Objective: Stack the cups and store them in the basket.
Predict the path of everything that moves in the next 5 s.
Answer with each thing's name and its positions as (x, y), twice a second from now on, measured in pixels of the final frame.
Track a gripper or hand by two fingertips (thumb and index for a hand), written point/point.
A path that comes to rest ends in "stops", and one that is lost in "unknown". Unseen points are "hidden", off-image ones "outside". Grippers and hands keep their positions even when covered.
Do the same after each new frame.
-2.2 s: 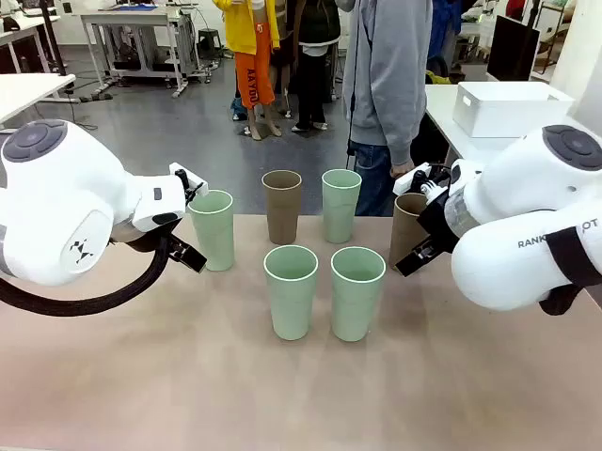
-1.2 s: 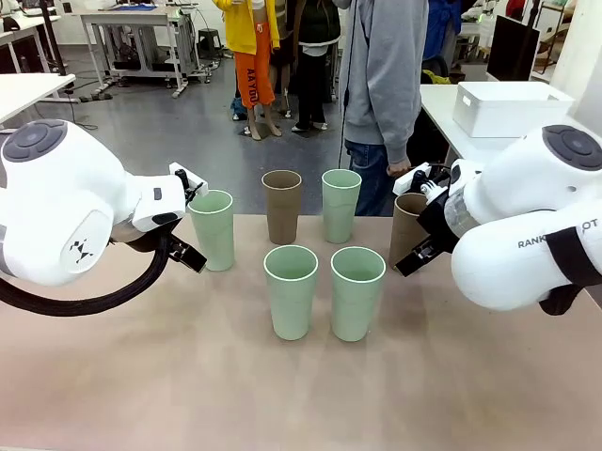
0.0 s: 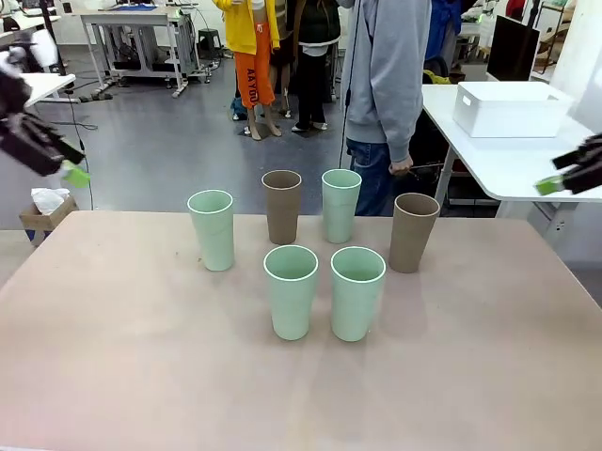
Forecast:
hand on the left: (412, 167)/(406, 172) (413, 167)/(407, 172) (413, 168)/(407, 172) (413, 168)/(407, 173) (413, 168)/(407, 173) (399, 167)/(394, 172) (370, 167)/(364, 170) (337, 180)/(331, 185) (276, 201)/(270, 205) (263, 205)/(256, 208) (257, 207)/(250, 210)
hand on the right: outside outside outside outside outside outside outside (388, 157)/(389, 162) (372, 176)/(376, 181) (362, 194)/(366, 199) (361, 199)/(365, 203)
robot's left gripper: (89, 183)/(86, 160) (40, 200)/(51, 176) (49, 198)/(60, 174) stops
robot's right gripper: (550, 167)/(533, 189) (576, 186)/(567, 207) (570, 194)/(563, 216) (569, 196)/(562, 217) stops

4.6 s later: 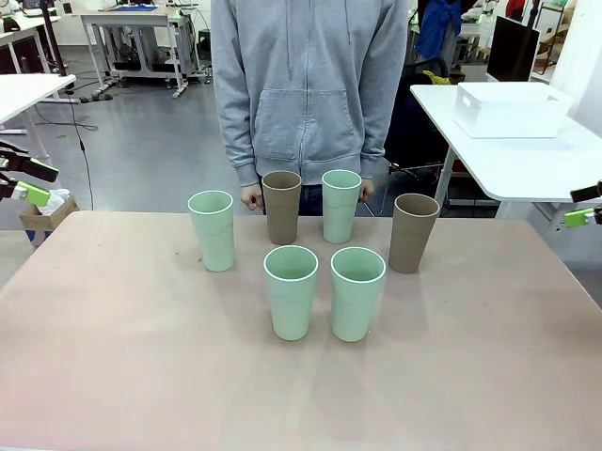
robot's left gripper: (47, 199)/(57, 175) (47, 199)/(57, 175) (47, 199)/(57, 175) (47, 199)/(57, 175) (52, 199)/(61, 177) (96, 204)/(108, 188) (130, 228)/(142, 208) (145, 232)/(155, 210) (151, 237)/(161, 215) (160, 240)/(170, 218) (176, 241)/(185, 219)
robot's right gripper: (571, 199)/(564, 220) (571, 199)/(565, 220) (571, 199)/(565, 220) (571, 200)/(565, 220) (562, 199)/(556, 218) (487, 203)/(487, 218) (455, 219)/(460, 234) (445, 220)/(448, 235) (440, 218)/(443, 233) (427, 222)/(432, 239) (419, 223)/(425, 242)

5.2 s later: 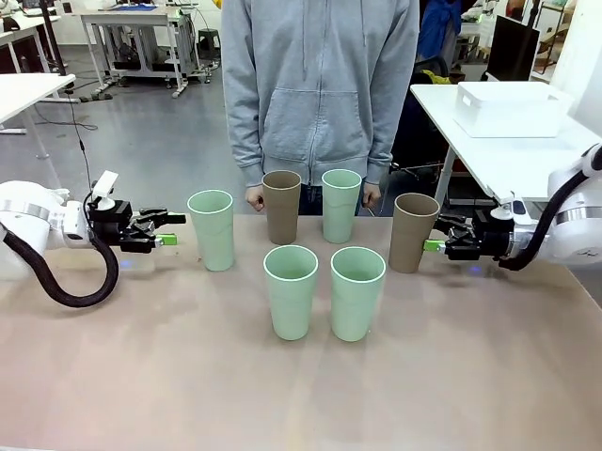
green plastic cup: (213, 230) (213, 230) (213, 230) (218, 228) (220, 229) (225, 231) stops
robot's left gripper: (178, 241)/(186, 219) (188, 241)/(197, 219) (198, 238)/(206, 217) (210, 240)/(217, 219) (216, 242)/(223, 221) (228, 247)/(236, 226) (233, 247)/(241, 225) (236, 246)/(243, 225) (237, 247)/(245, 226) (239, 248)/(247, 228) (246, 243)/(249, 233)
robot's right gripper: (417, 225)/(423, 244) (418, 225)/(424, 243) (418, 225)/(424, 243) (415, 225)/(421, 243) (405, 226)/(412, 244) (400, 227)/(408, 244) (399, 227)/(407, 244) (397, 228)/(405, 244) (393, 229)/(401, 245) (389, 231)/(397, 246) (386, 234)/(390, 242)

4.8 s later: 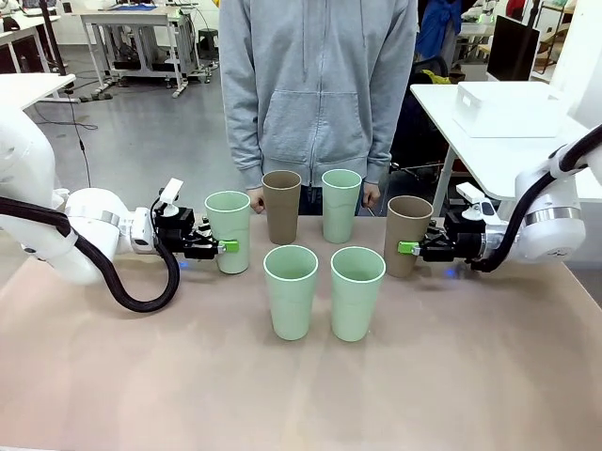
green plastic cup: (229, 232) (229, 232) (221, 221) (206, 213) (176, 223) (148, 234) stops
brown plastic cup: (406, 236) (406, 236) (412, 229) (424, 223) (457, 227) (484, 233) stops
hand on the left: (265, 207)/(260, 210) (265, 207)/(260, 210) (266, 207)/(260, 210) (266, 207)/(261, 210) (266, 207)/(261, 210) (266, 207)/(261, 210) (266, 207)/(261, 210) (266, 206)/(261, 210) (266, 206)/(261, 210) (266, 179)/(250, 191) (287, 171)/(264, 199)
hand on the right: (363, 203)/(368, 207) (363, 203)/(368, 207) (363, 203)/(368, 207) (363, 203)/(368, 207) (363, 203)/(368, 207) (363, 203)/(368, 207) (363, 203)/(368, 207) (364, 203)/(368, 207) (364, 203)/(369, 207) (373, 195)/(384, 201) (344, 173)/(356, 200)
robot's left gripper: (244, 245)/(249, 231) (240, 247)/(247, 229) (240, 247)/(247, 229) (217, 222)/(226, 202) (178, 234)/(191, 208) (162, 258)/(176, 228) stops
robot's right gripper: (387, 233)/(392, 244) (388, 231)/(395, 246) (388, 231)/(396, 246) (403, 215)/(410, 231) (438, 213)/(448, 234) (458, 225)/(469, 248) stops

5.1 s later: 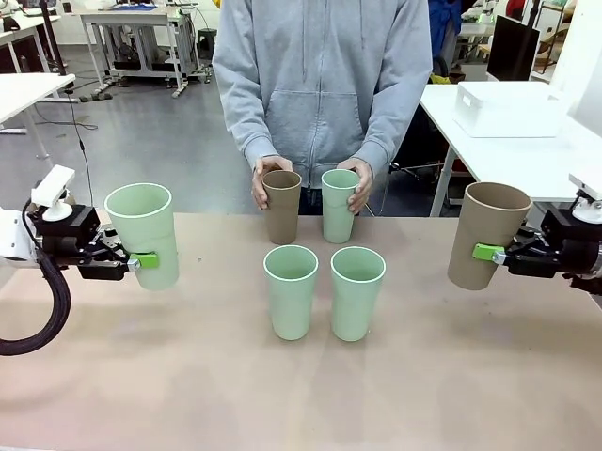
brown plastic cup: (282, 207) (272, 181) (155, 72) (129, 138) (138, 197) (139, 203) stops
green plastic cup: (340, 206) (360, 180) (513, 101) (518, 152) (499, 196) (497, 202) stops
green plastic cup: (291, 291) (291, 291) (291, 291) (291, 291) (291, 291) (291, 291) (291, 291) (289, 244) (170, 123) (116, 110) (131, 168)
green plastic cup: (356, 293) (356, 293) (356, 293) (356, 293) (356, 293) (356, 293) (356, 293) (364, 235) (482, 118) (533, 113) (512, 164)
hand on the left: (291, 170)/(266, 200) (275, 144)/(252, 173) (192, 57)/(111, 29) (166, 114)/(80, 56) (181, 173)/(101, 140) (238, 139)/(182, 86) (307, 229)/(273, 269) (301, 188)/(269, 220) (200, 77)/(126, 83) (154, 72)/(60, 62) (169, 133)/(75, 139)
hand on the right: (339, 168)/(351, 199) (362, 142)/(380, 176) (478, 68)/(565, 61) (484, 118)/(576, 113) (455, 161)/(541, 155) (401, 139)/(461, 106) (325, 241)/(378, 282) (343, 184)/(395, 202) (452, 70)/(530, 72) (499, 73)/(594, 64) (480, 123)/(575, 127)

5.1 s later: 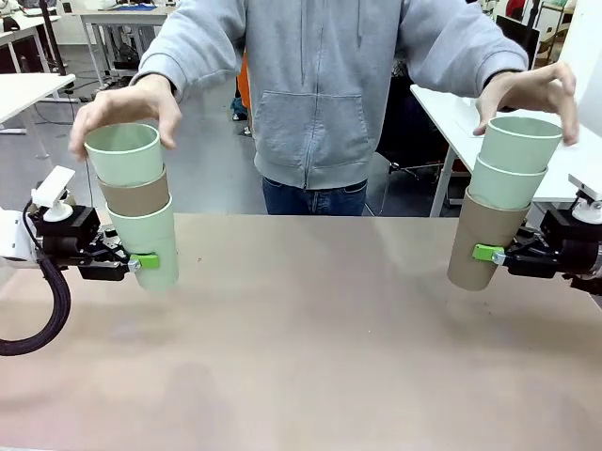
hand on the left: (172, 146)/(78, 154) (237, 126)/(226, 141) (263, 203)/(257, 207) (257, 206)/(250, 210) (250, 211)/(243, 214) (250, 211)/(243, 214) (259, 208)/(252, 212) (281, 209)/(275, 213) (322, 201)/(316, 206) (362, 182)/(355, 188) (401, 163)/(394, 170)
hand on the right: (476, 133)/(571, 140) (464, 131)/(470, 143) (363, 203)/(368, 207) (360, 203)/(364, 207) (360, 199)/(363, 204) (360, 198)/(363, 202) (360, 197)/(363, 201) outside outside outside outside

